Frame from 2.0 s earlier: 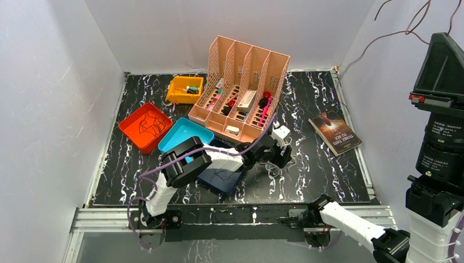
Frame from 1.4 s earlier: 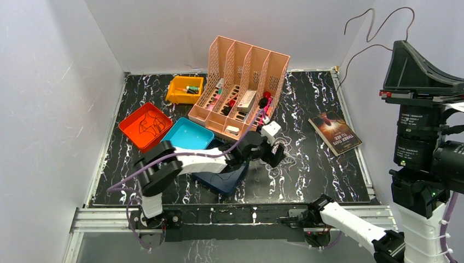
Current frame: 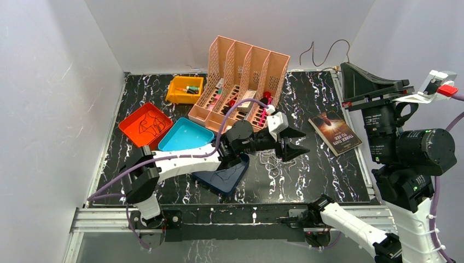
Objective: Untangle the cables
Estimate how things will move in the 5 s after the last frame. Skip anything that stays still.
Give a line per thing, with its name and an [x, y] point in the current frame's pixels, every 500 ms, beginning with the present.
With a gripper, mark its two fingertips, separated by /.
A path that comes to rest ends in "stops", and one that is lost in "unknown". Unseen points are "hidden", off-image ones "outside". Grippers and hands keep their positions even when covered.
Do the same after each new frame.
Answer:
brown cable: [326, 57] [326, 57] [324, 59] [324, 60] [324, 60] [325, 60] [319, 67] [299, 74] [260, 83] [234, 91] [229, 116]
robot's left gripper: [306, 135]/[310, 149] [305, 137]/[310, 149] [300, 137]/[304, 149] [296, 133]/[301, 148] [295, 132]/[302, 150] [298, 143]/[300, 147] [291, 138]/[291, 139] [268, 117]/[269, 118] [239, 111]/[240, 112] [212, 81]/[213, 82] [227, 91]/[228, 92]
robot's right gripper: [343, 61]/[343, 61] [342, 62]/[342, 62] [340, 63]/[340, 63] [340, 63]/[340, 63] [340, 63]/[340, 63] [341, 64]/[341, 64] [336, 71]/[336, 71] [323, 82]/[323, 82] [290, 96]/[290, 96] [281, 108]/[284, 107] [278, 111]/[288, 108]

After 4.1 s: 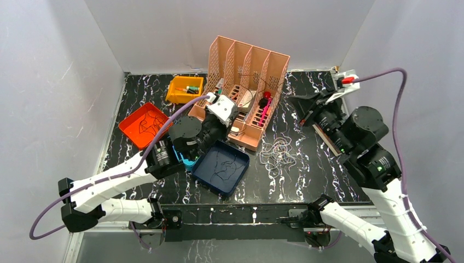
brown cable: [251, 86] [231, 95] [228, 120] [220, 119] [195, 88] [178, 77] [156, 79] [143, 104] [141, 110] [139, 111] [144, 119]
robot's left gripper: [239, 111]/[239, 112] [212, 81]/[213, 81] [228, 92]/[229, 92] [229, 95]/[230, 96] [209, 73]/[210, 73] [187, 55]/[189, 56] [156, 45]/[157, 45] [135, 46]/[136, 46] [118, 53]/[119, 53] [115, 46]/[116, 46] [111, 50]/[112, 49]
robot's right gripper: [289, 96]/[289, 96] [281, 108]/[285, 107] [278, 111]/[288, 108] [282, 110]/[294, 108] [280, 112]/[291, 110] [279, 113]/[290, 111] [273, 116]/[284, 114] [270, 119]/[281, 117] [268, 119]/[278, 117] [266, 119]/[276, 117] [264, 120]/[274, 118]

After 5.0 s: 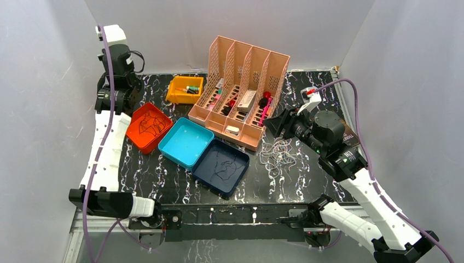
brown cable: [144, 118] [147, 123] [147, 126] [147, 127] [149, 127] [149, 127] [149, 127] [149, 127] [149, 127] [149, 127] hidden
robot's left gripper: [112, 66]/[113, 65] [120, 93]/[121, 93] [127, 111]/[128, 110] [139, 119]/[140, 119] [144, 124]/[145, 124] [146, 127]/[148, 126] [141, 124]/[148, 120] [134, 121]/[146, 114] [142, 117]/[153, 111] [162, 115]/[175, 113] [172, 126]/[184, 126]
robot's right gripper: [263, 120]/[273, 118] [263, 121]/[273, 119] [262, 124]/[272, 122] [260, 131]/[269, 129] [258, 130]/[267, 128] [258, 131]/[267, 129] [258, 131]/[267, 130] [259, 131]/[268, 130] [258, 132]/[267, 131] [270, 134]/[282, 135] [280, 139]/[293, 142]

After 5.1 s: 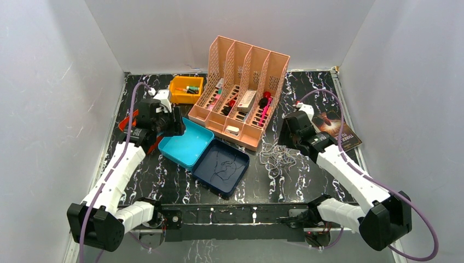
robot's left gripper: [172, 127]/[184, 127] [173, 129]/[186, 129] [173, 130]/[186, 130] [171, 131]/[184, 130] [170, 131]/[183, 130] [171, 131]/[184, 130] [171, 131]/[184, 130] [171, 131]/[184, 130] [170, 131]/[184, 130] [173, 130]/[186, 129] [199, 122]/[211, 124]
robot's right gripper: [281, 139]/[294, 142] [282, 141]/[294, 144] [272, 135]/[280, 142] [268, 136]/[274, 142] [273, 134]/[273, 134] [278, 130]/[282, 132] [273, 134]/[278, 139] [272, 132]/[277, 137] [274, 132]/[274, 132] [279, 123]/[279, 123] [283, 126]/[283, 126]

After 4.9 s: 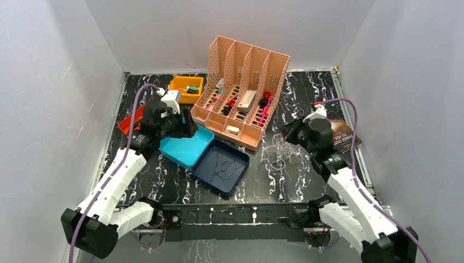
robot's left gripper: [186, 126]/[198, 127] [232, 125]/[242, 131] [260, 133]/[270, 141] [264, 128]/[273, 138] [267, 127]/[275, 137] [273, 129]/[281, 140] [285, 126]/[292, 138] [292, 122]/[297, 129] [292, 127]/[293, 128] [284, 123]/[284, 124] [286, 112]/[286, 113]
robot's right gripper: [280, 127]/[280, 127] [286, 124]/[286, 124] [292, 122]/[292, 122] [291, 123]/[291, 123] [291, 120]/[291, 120] [291, 118]/[291, 118] [291, 117]/[291, 117] [290, 118]/[290, 118] [290, 119]/[290, 119] [293, 119]/[296, 123] [294, 128]/[305, 128]

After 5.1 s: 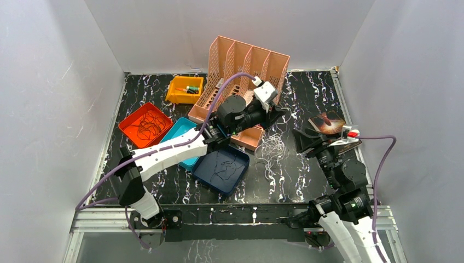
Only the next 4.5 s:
single white cable: [273, 143] [273, 142] [274, 139] [276, 131] [278, 116] [271, 99] [257, 88] [248, 96] [229, 109] [202, 117]
robot's left gripper: [286, 111]/[287, 112] [285, 112]/[286, 113] [286, 110]/[287, 111] [292, 101]/[293, 101] [288, 88]/[289, 89] [267, 53]/[268, 54] [252, 51]/[253, 52] [243, 64]/[244, 65] [229, 75]/[230, 75] [195, 81]/[197, 81]
robot's right gripper: [293, 129]/[305, 128] [275, 135]/[292, 123] [268, 127]/[282, 117] [272, 123]/[276, 122] [287, 142]/[290, 143] [288, 154]/[292, 156] [289, 143]/[297, 148] [295, 131]/[307, 135] [292, 132]/[305, 134] [287, 134]/[300, 135]

